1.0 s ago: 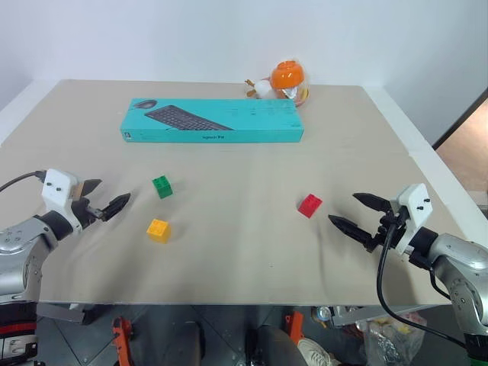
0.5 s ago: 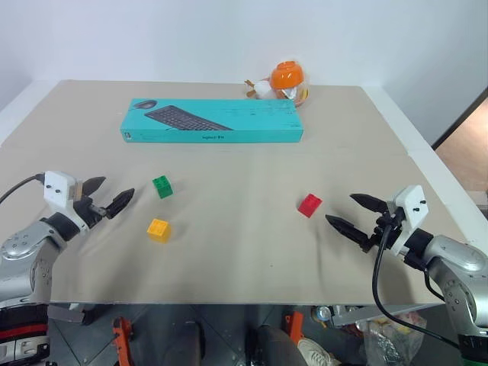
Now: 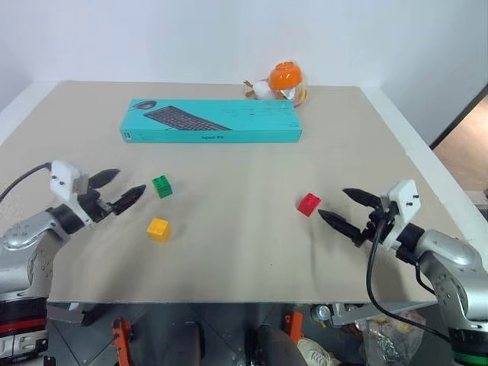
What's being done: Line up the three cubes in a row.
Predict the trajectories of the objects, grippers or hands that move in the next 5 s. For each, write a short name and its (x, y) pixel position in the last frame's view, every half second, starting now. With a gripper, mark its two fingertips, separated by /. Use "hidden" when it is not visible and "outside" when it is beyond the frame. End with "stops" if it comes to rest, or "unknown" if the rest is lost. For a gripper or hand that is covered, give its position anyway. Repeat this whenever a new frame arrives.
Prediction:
red cube: (310, 205) (308, 204) (288, 207) (268, 210) (251, 214) (250, 212) (249, 213) (249, 213) (248, 212) stops
green cube: (162, 187) (162, 187) (161, 187) (160, 187) (159, 187) (158, 187) (158, 187) (157, 186) (154, 184) (178, 193) (209, 209)
left gripper: (120, 170)/(146, 185) (197, 203)/(206, 236) (199, 209)/(208, 242) (200, 215)/(210, 248) (201, 220)/(211, 253) (190, 208)/(205, 238) (147, 166)/(172, 183) (140, 166)/(158, 183) (151, 177)/(162, 189) (178, 188)/(185, 202) (211, 201)/(214, 220)
right gripper: (342, 190)/(317, 210) (314, 187)/(294, 207) (292, 192)/(278, 211) (270, 197)/(262, 215) (252, 203)/(247, 220) (248, 195)/(244, 217) (243, 171)/(237, 204) (245, 167)/(232, 201) (250, 166)/(236, 199) (254, 167)/(240, 201) (257, 170)/(243, 203)

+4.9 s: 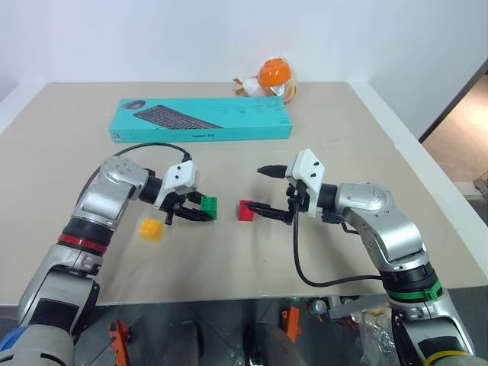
yellow cube: (151, 230) (151, 230) (151, 230) (151, 230) (147, 231) (149, 229) (148, 231) (147, 222) (160, 213) stops
left gripper: (210, 200)/(213, 219) (212, 205)/(214, 222) (210, 203)/(213, 222) (206, 188)/(208, 216) (159, 169)/(183, 190) (125, 205)/(160, 212) (132, 224)/(165, 227) (137, 218)/(161, 217) (151, 209)/(171, 208) (146, 208)/(176, 209) (137, 205)/(177, 207)
right gripper: (256, 170)/(243, 204) (257, 170)/(244, 203) (256, 175)/(242, 209) (256, 176)/(244, 211) (257, 181)/(248, 216) (253, 183)/(246, 218) (257, 187)/(249, 221) (258, 187)/(249, 222) (258, 186)/(249, 220) (259, 183)/(250, 218) (260, 181)/(250, 216)

